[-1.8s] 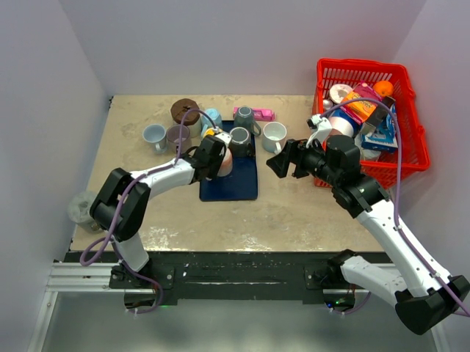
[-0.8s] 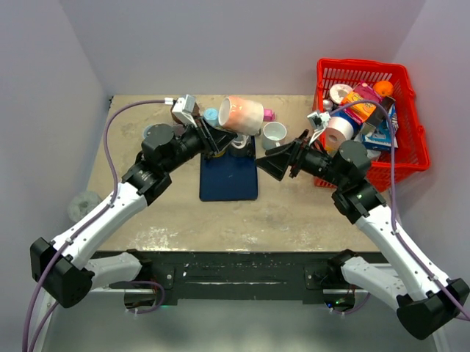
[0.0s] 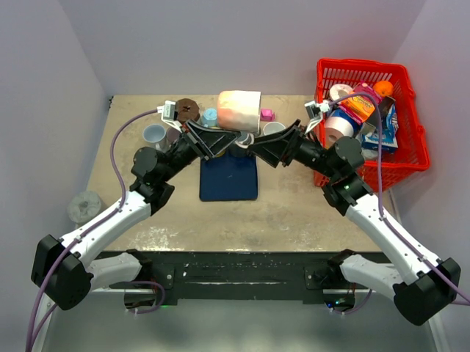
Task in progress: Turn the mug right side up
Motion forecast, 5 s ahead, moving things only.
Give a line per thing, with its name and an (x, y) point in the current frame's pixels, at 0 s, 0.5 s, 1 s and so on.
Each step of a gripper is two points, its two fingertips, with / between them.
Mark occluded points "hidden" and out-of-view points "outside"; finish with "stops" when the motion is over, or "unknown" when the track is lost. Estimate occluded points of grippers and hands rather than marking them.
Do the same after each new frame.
pink mug: (239, 112) (239, 112) (240, 114) (262, 116) hidden hidden hidden (299, 142) stops
robot's left gripper: (239, 131)/(239, 132) (239, 132)/(239, 132) (239, 132)/(239, 133) (223, 128)/(238, 136) (186, 138)/(212, 144) (184, 143)/(211, 149) (184, 143)/(210, 149) (184, 143)/(211, 149) (185, 144)/(212, 150) (190, 148)/(216, 154) (199, 152)/(223, 156)
robot's right gripper: (249, 146)/(254, 139) (238, 141)/(240, 138) (239, 139)/(240, 138) (257, 138)/(260, 138) (284, 148)/(288, 148) (302, 153)/(305, 153) (299, 156)/(303, 157) (298, 156)/(301, 156) (288, 150)/(304, 153) (276, 133)/(295, 136) (275, 127)/(293, 124)

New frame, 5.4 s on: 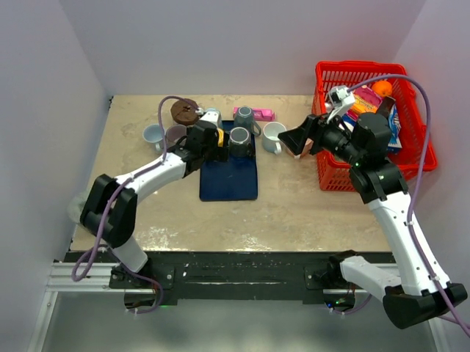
yellow mug: (214, 142) (214, 142) (214, 142) (215, 143) (222, 139) (230, 117) (236, 118) (233, 120) (233, 120) (234, 119) (245, 119)
robot's left gripper: (201, 148)/(225, 152) (198, 149)/(216, 153) (209, 151)/(212, 152) (210, 152)/(212, 153) (212, 147)/(215, 148) (224, 134)/(226, 134) (228, 137)/(228, 139) (226, 141)/(226, 143) (228, 141)/(227, 143) (231, 139)/(228, 150) (226, 132)/(234, 148)
robot's right gripper: (280, 134)/(298, 127) (279, 141)/(297, 135) (278, 144)/(296, 140) (278, 147)/(295, 143) (272, 158)/(284, 155) (250, 160)/(258, 156) (237, 153)/(242, 145) (237, 149)/(238, 141) (233, 146)/(233, 144) (234, 145)/(234, 144) (244, 141)/(245, 140)

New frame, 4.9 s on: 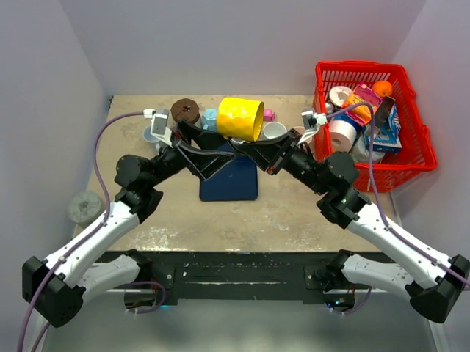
yellow mug: (240, 119) (270, 132) (274, 162) (270, 170) (275, 165) stops
robot's left gripper: (230, 136)/(234, 153) (180, 133)/(207, 137) (145, 145)/(176, 144) (149, 145)/(180, 145) (154, 146)/(184, 147) (155, 145)/(185, 147) (157, 145)/(186, 147) (167, 148)/(195, 152) (168, 149)/(196, 153) stops
robot's right gripper: (241, 143)/(243, 142) (275, 154)/(278, 154) (273, 180)/(276, 180) (272, 181)/(274, 181) (274, 177)/(277, 177) (270, 177)/(278, 177) (263, 166)/(283, 166) (250, 153)/(271, 148) (242, 149)/(254, 146) (243, 150)/(257, 145) (243, 152)/(248, 149)

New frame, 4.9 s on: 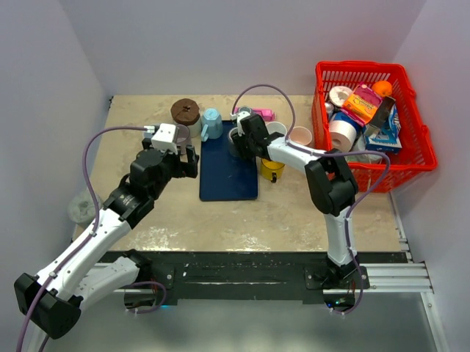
dark gray mug with white squiggles: (239, 142) (238, 143) (239, 141) (241, 114) (234, 115) (225, 124) (225, 123) (225, 120) (216, 117) (196, 127) (172, 153)
robot's left gripper: (170, 151)/(198, 156) (170, 150)/(198, 155) (171, 150)/(198, 155) (194, 145)/(216, 158) (225, 143)/(230, 162) (229, 140)/(230, 156) (232, 143)/(231, 151) (231, 144)/(231, 147) (225, 140)/(227, 142) (190, 148)/(194, 148) (161, 170)/(165, 170)
robot's right gripper: (241, 153)/(250, 149) (244, 152)/(246, 151) (243, 152)/(246, 151) (244, 129)/(246, 128) (238, 135)/(238, 133) (231, 144)/(232, 142) (231, 144)/(231, 142) (230, 142)/(231, 139) (227, 147)/(236, 134) (246, 143)/(265, 138) (260, 150)/(281, 144)

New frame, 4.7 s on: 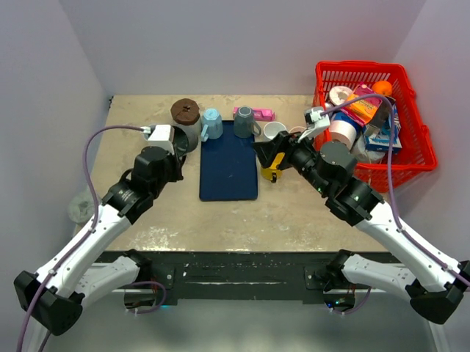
dark gray mug with white squiggles: (182, 139) (162, 166) (157, 172) stops
robot's left gripper: (176, 161)/(180, 161) (158, 182)/(162, 182) (153, 187)/(157, 186) (151, 184)/(156, 183) (144, 179)/(162, 176) (147, 169)/(171, 165) (170, 173)/(190, 174) (174, 178)/(193, 178) stops
robot's right gripper: (253, 143)/(273, 139) (264, 151)/(287, 145) (263, 159)/(285, 153) (261, 160)/(283, 154) (260, 162)/(282, 156) (247, 155)/(272, 146) (237, 134)/(258, 122) (242, 135)/(257, 124) (246, 133)/(260, 121) (247, 131)/(255, 125) (252, 128)/(253, 127)

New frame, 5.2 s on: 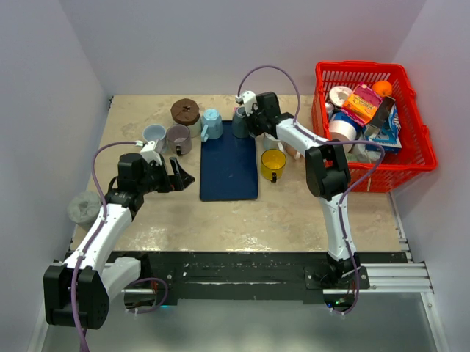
gray-blue faceted mug: (243, 122) (244, 116) (238, 109) (215, 128) (215, 132) (217, 130) (219, 127) (210, 133) (200, 142) (187, 160) (182, 164)
robot's left gripper: (174, 179)/(193, 179) (174, 179)/(193, 178) (189, 165)/(203, 167) (210, 147)/(217, 161) (208, 141)/(211, 156) (216, 146)/(217, 154) (217, 147)/(217, 149) (219, 144)/(221, 146) (197, 151)/(201, 151) (182, 173)/(186, 173) (179, 175)/(183, 175)
robot's right gripper: (252, 128)/(254, 127) (254, 122)/(256, 121) (246, 121)/(249, 121) (219, 145)/(220, 144) (219, 149)/(220, 148) (219, 148)/(220, 147) (218, 145)/(219, 143) (212, 154)/(226, 144) (233, 154)/(253, 152) (241, 158)/(262, 157) (242, 158)/(263, 158)

